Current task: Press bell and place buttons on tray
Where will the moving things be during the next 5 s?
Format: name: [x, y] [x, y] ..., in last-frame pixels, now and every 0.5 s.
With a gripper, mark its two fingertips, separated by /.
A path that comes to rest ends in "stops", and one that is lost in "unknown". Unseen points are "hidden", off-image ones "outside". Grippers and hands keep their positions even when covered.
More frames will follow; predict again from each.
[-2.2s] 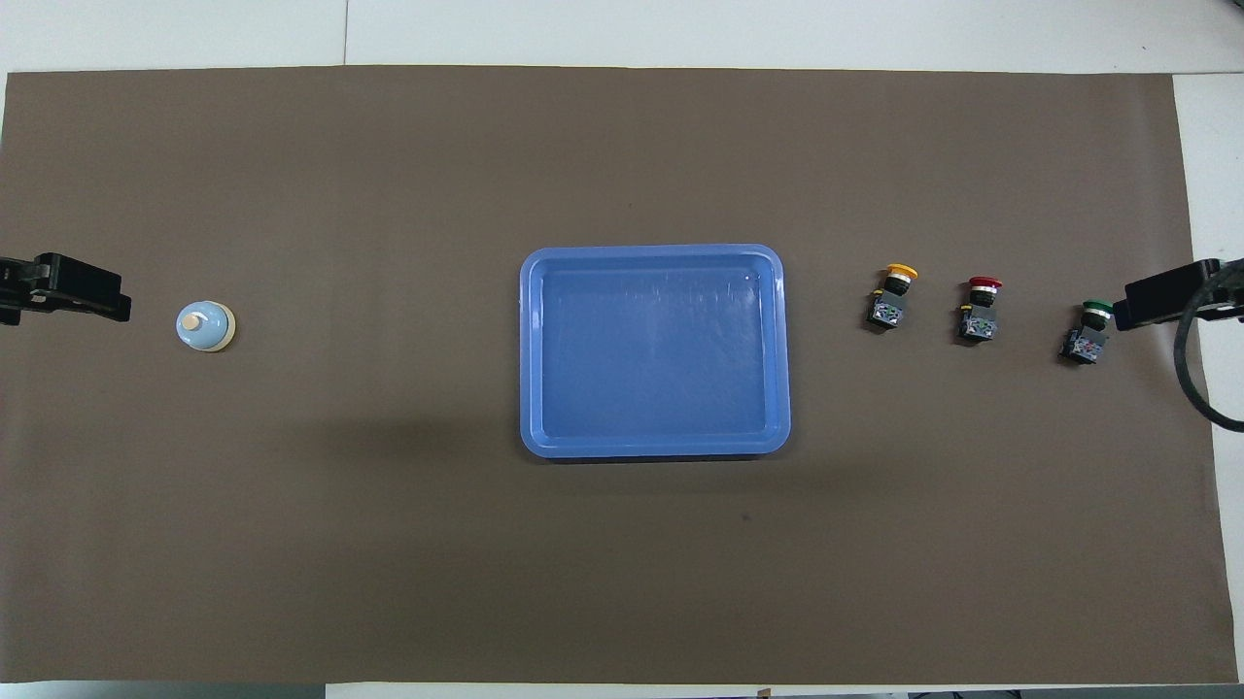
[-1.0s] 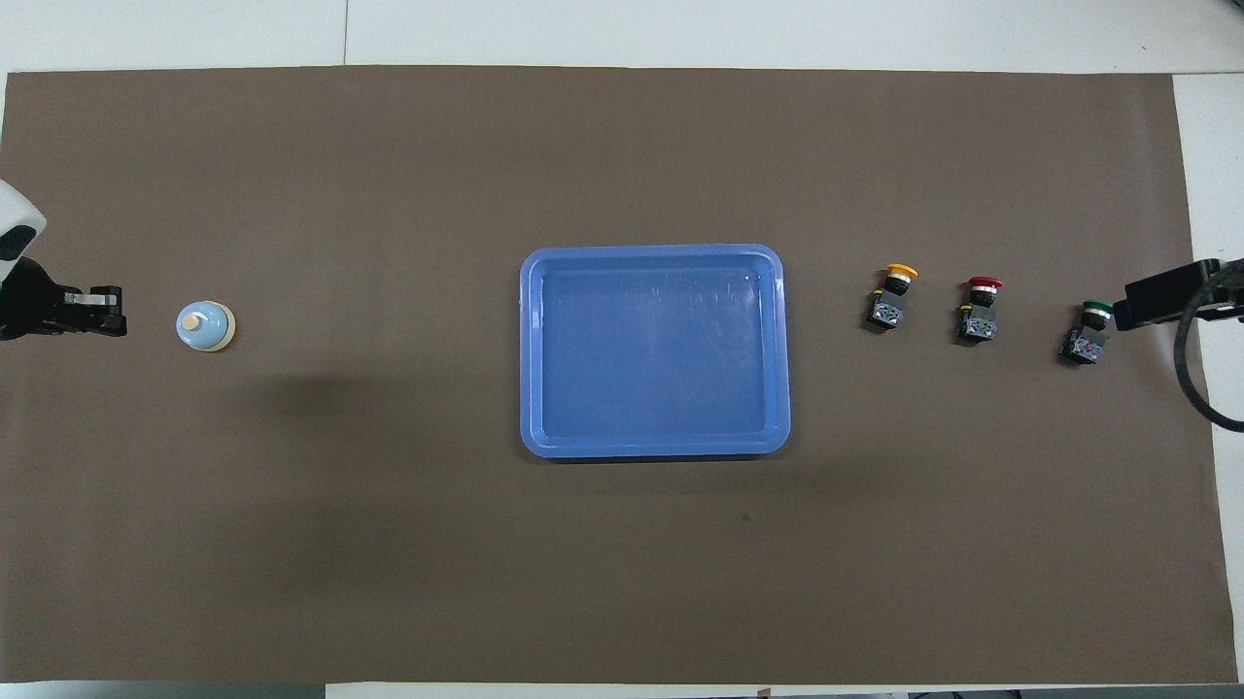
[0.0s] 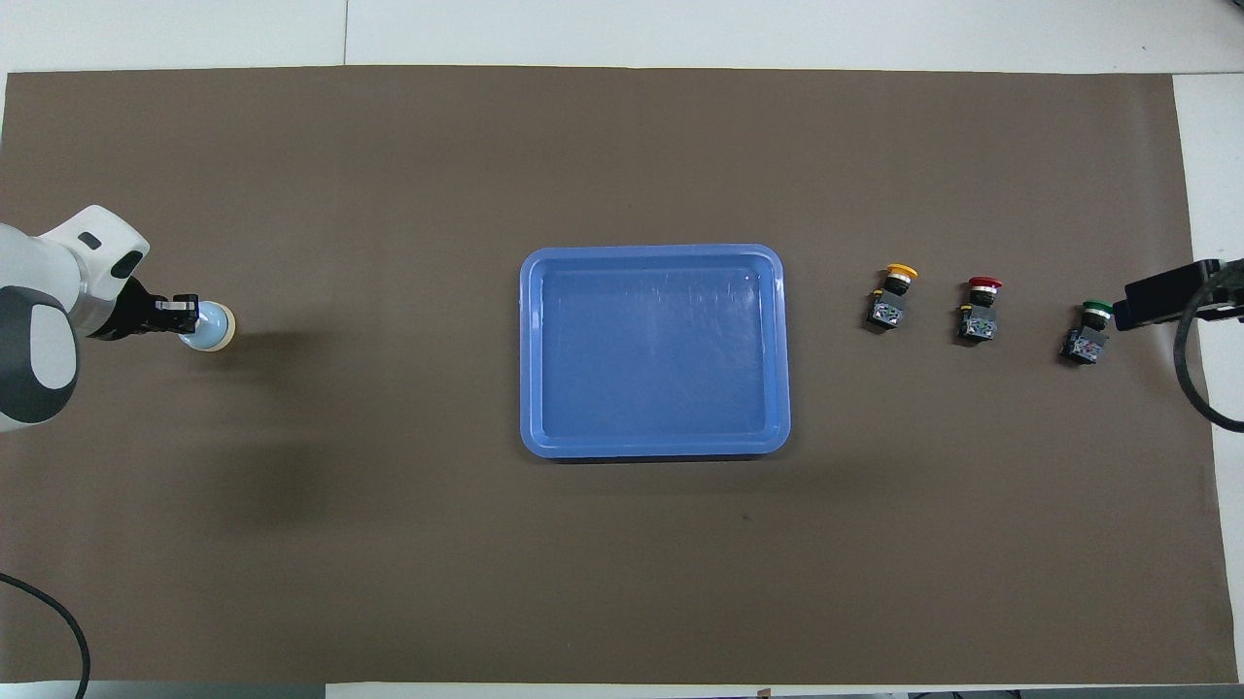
yellow-capped push button: [892, 297] [892, 297] [892, 297] [892, 297] [892, 297] [892, 297] [892, 297] [892, 297] [892, 295] [887, 283] [826, 271]
robot's left gripper: [184, 322]/[182, 322] [169, 311]/[121, 316] [121, 369]/[25, 377] [145, 368]/[50, 371] [158, 363]/[63, 364] [164, 360]/[68, 361] [167, 359]/[72, 361] [169, 353]/[74, 356] [156, 343]/[58, 346] stops
robot's right gripper: [1242, 307]/[1128, 315] [1242, 307]/[1128, 315] [1242, 307]/[1128, 315] outside/[1129, 314] outside/[1143, 320] [1212, 322]/[1103, 328] [1040, 327]/[957, 333] [949, 300]/[878, 302] [925, 298]/[861, 298] [904, 298]/[876, 298] [856, 262]/[825, 264]

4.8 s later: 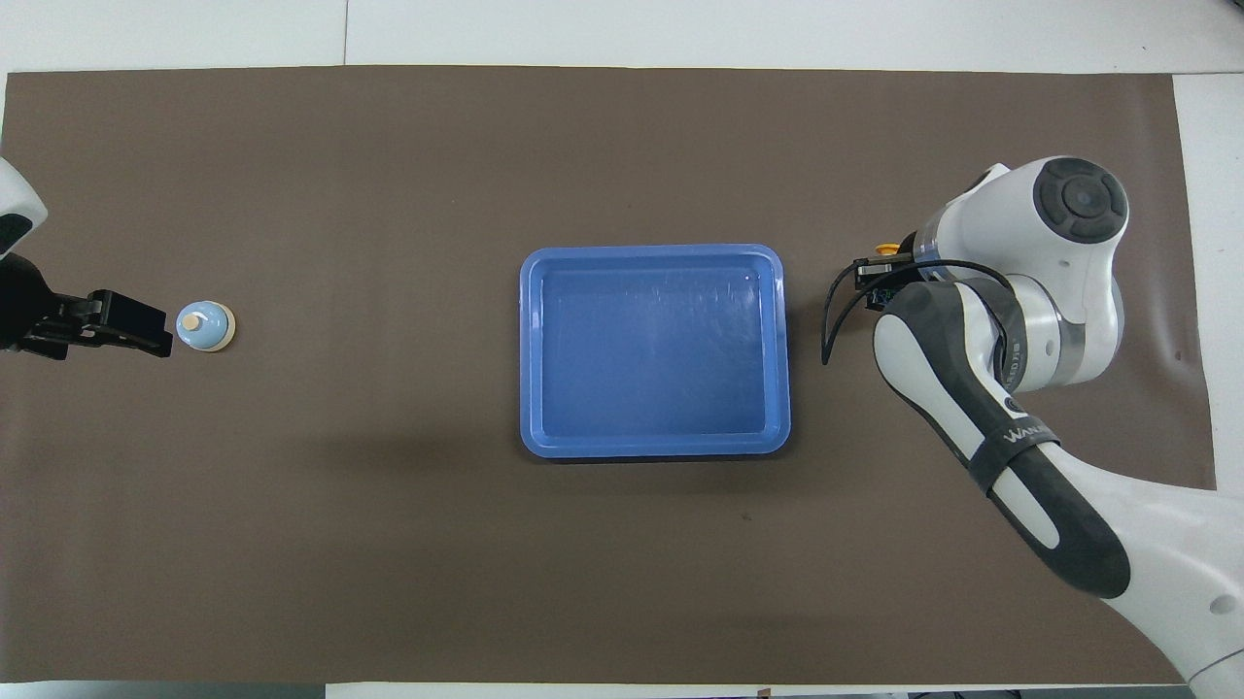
yellow-capped push button: [884, 276] [766, 269] [715, 309] stops
red-capped push button: hidden hidden [980, 309] [980, 309] [980, 309] hidden [980, 309] [980, 309] [977, 302] [862, 272] [729, 289]
robot's right gripper: [900, 283]/[871, 284] [772, 279]/[741, 282] [725, 307]/[696, 308] [728, 320]/[700, 319] [776, 309]/[706, 302] [957, 263]/[882, 255] [1034, 292]/[963, 283] [1013, 327]/[949, 318] [989, 322]/[960, 319] [902, 278]/[870, 276] [702, 323]/[671, 317]

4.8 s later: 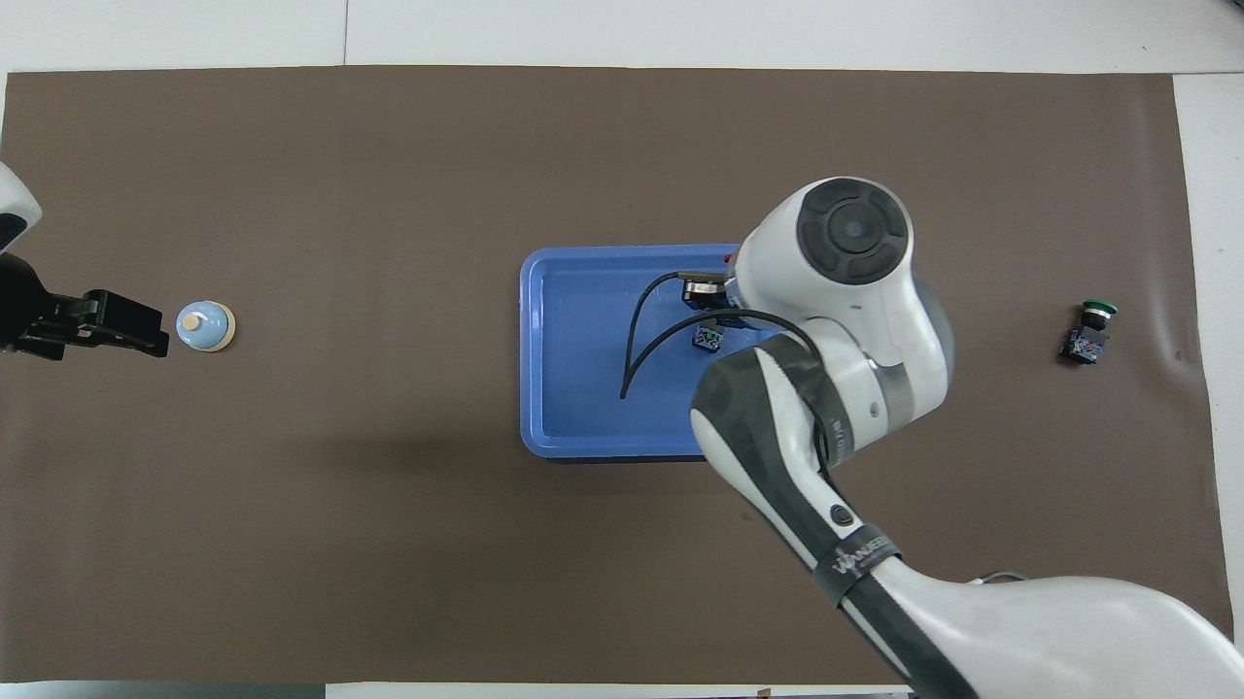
red-capped push button: [729, 289] hidden hidden [643, 320] [643, 320] [643, 320] [643, 320] [643, 320] [643, 320] [643, 320] hidden
green-capped push button: [1088, 332] [1088, 332] [1088, 332] [1088, 332] [1088, 332] [1088, 332] [1088, 332] [1087, 332] [1064, 290] [874, 260] [711, 298]
robot's right gripper: [755, 307]/[723, 303] [666, 327]/[637, 321] [657, 335]/[627, 327] [735, 315]/[666, 292] [1004, 253]/[925, 246] [1149, 288]/[1074, 282] [1131, 331]/[1062, 322] [1101, 335]/[1069, 330] [1092, 297]/[1057, 295] [891, 269]/[853, 265] [654, 330]/[619, 323]

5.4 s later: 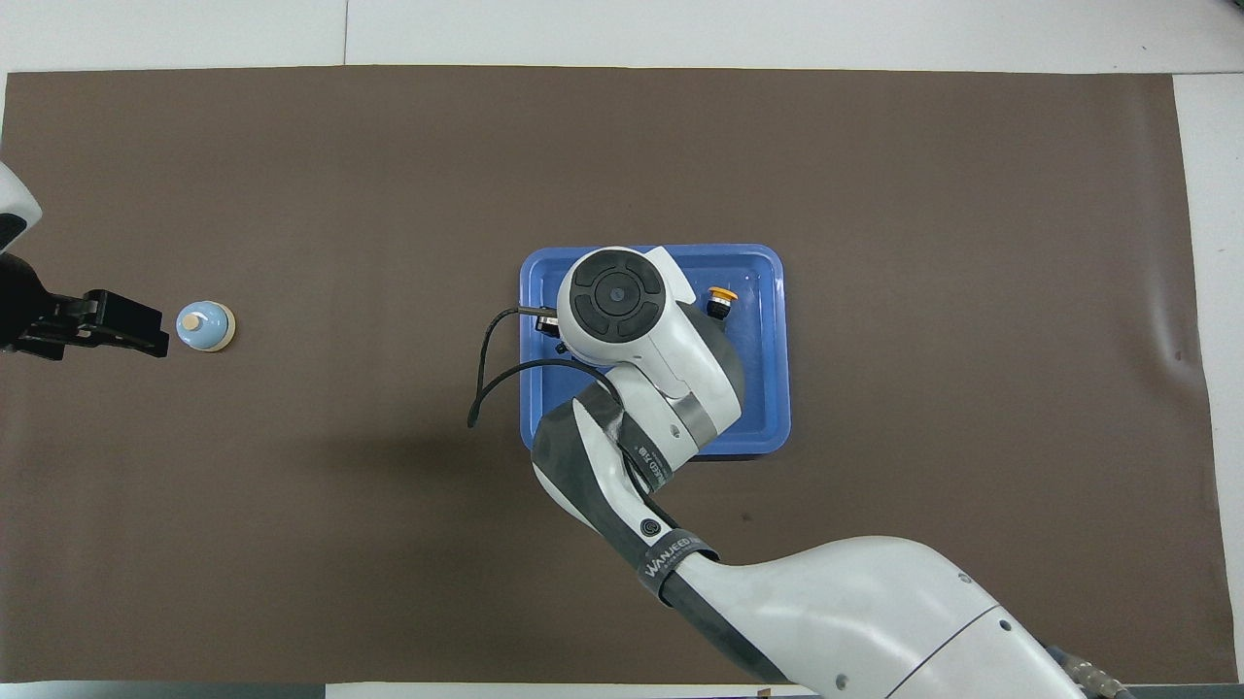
robot's left gripper: [152, 343]/[54, 347] [152, 343]/[54, 347] [152, 343]/[54, 347] [152, 343]/[54, 347] [152, 343]/[54, 347] [150, 343]/[52, 348] [126, 346]/[77, 349] [94, 316]/[93, 316] [168, 309]/[167, 309] [173, 322]/[172, 322] [185, 320]/[182, 320]
robot's right gripper: [613, 339]/[581, 332] [596, 348]/[564, 342] [630, 340]/[566, 323] [813, 270]/[738, 261] [1007, 257]/[923, 266] [1168, 294]/[1063, 304] [1209, 320]/[1099, 329] stops

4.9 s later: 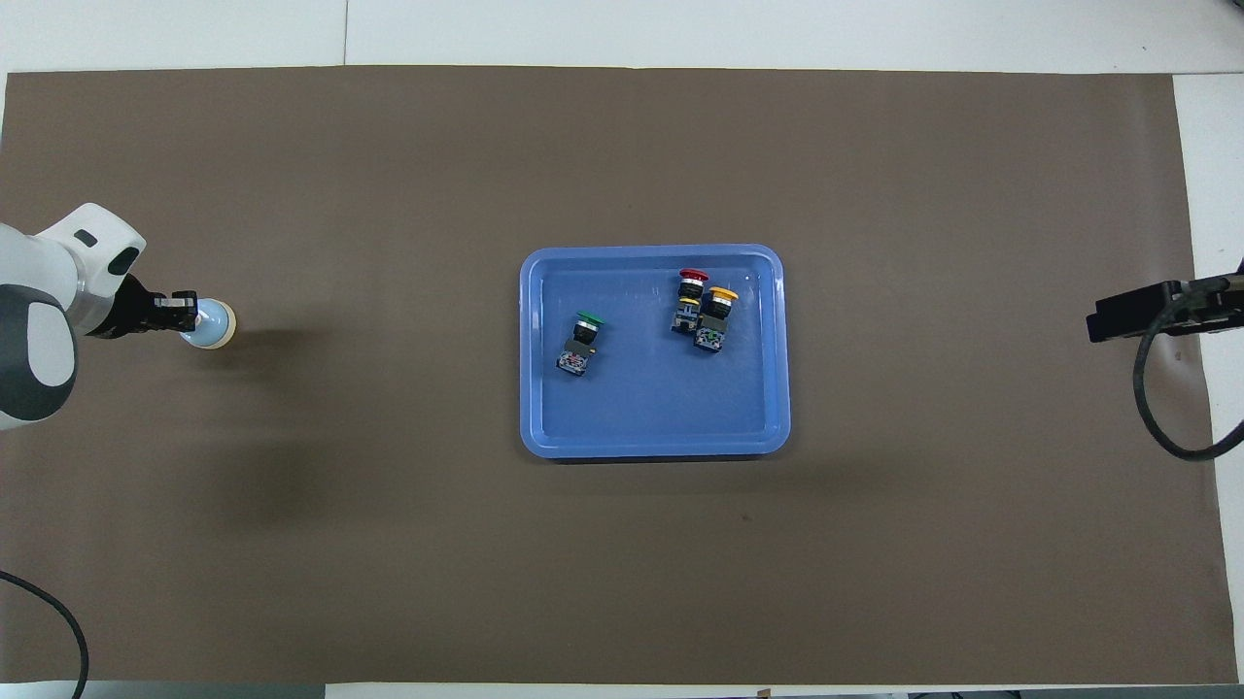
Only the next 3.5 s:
robot's left gripper: [183, 319]/[183, 319] [177, 313]/[125, 320] [146, 369]/[54, 376] [166, 340]/[74, 343] [160, 328]/[67, 331] [156, 323]/[62, 327] [142, 312]/[45, 315] [137, 312]/[38, 315]

